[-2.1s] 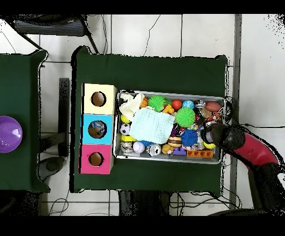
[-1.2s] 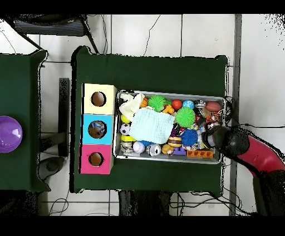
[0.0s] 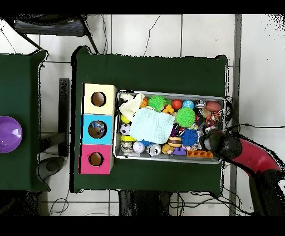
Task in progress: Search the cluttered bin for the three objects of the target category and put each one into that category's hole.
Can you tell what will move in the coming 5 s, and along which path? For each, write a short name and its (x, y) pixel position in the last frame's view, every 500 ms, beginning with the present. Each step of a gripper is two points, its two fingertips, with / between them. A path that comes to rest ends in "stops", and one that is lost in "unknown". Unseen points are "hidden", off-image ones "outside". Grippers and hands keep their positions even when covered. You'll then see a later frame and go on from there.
gripper: (206, 129)/(210, 137) (206, 128)/(210, 135) (213, 127)/(216, 134) (215, 128)/(218, 135) (215, 128)/(218, 135) (215, 127)/(217, 135) (212, 128)/(213, 135) (213, 127)/(213, 134) (213, 126)/(213, 133) (215, 121)/(213, 128) (215, 121)/(213, 127)

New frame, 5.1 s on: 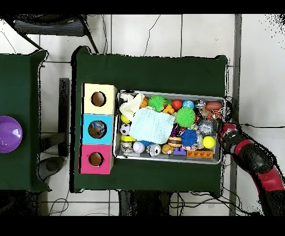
orange striped toy tiger: (216, 114) (210, 114) (209, 114) (209, 114) (208, 114) (207, 114) (207, 115) (208, 119) (210, 121) (212, 125) (212, 137)
gripper: (215, 121)/(213, 127) (201, 122)/(201, 129) (188, 125)/(187, 132) (184, 122)/(185, 129) (192, 115)/(194, 122) (204, 107)/(206, 115) (208, 108)/(209, 116) (207, 116)/(208, 124) (211, 121)/(211, 122) (213, 124)/(213, 126) (212, 136)/(213, 138)

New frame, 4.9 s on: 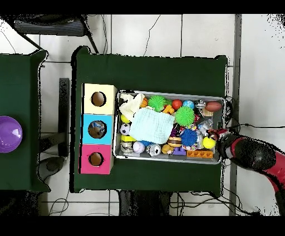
orange striped toy tiger: (213, 135) (206, 143) (196, 150) (194, 147) (198, 140) (203, 132) (204, 129) stops
gripper: (213, 135)/(213, 137) (206, 143)/(207, 144) (196, 150)/(197, 151) (190, 145)/(193, 152) (200, 135)/(202, 143) (209, 131)/(211, 139) (212, 137)/(214, 146) (217, 129)/(219, 137) (218, 118)/(219, 126) (216, 113)/(218, 121) (221, 105)/(222, 113)

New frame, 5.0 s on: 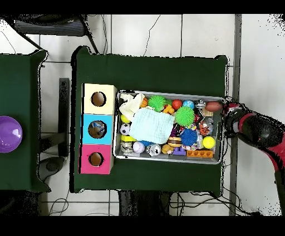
gripper: (221, 106)/(222, 114) (219, 104)/(221, 111) (223, 103)/(225, 111) (218, 104)/(220, 112) (206, 104)/(209, 111) (199, 102)/(202, 110) (200, 104)/(203, 111) (212, 102)/(215, 109) (223, 103)/(225, 110) (223, 104)/(225, 111) (219, 104)/(222, 112)

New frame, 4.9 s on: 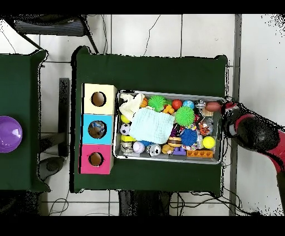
gripper: (220, 104)/(223, 112) (217, 104)/(220, 111) (212, 106)/(215, 114) (206, 110)/(209, 117) (205, 112)/(208, 119) (208, 113)/(212, 120) (208, 115)/(212, 122) (210, 114)/(215, 120) (215, 110)/(220, 116) (214, 110)/(219, 116) (213, 112)/(218, 118)

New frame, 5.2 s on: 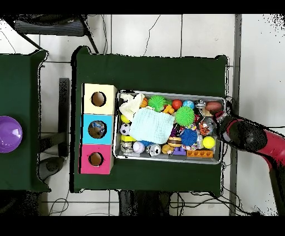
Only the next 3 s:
gripper: (213, 114)/(218, 120) (211, 119)/(216, 124) (208, 120)/(213, 126) (204, 121)/(209, 126) (209, 118)/(214, 124) (212, 116)/(217, 122) (212, 116)/(217, 122)

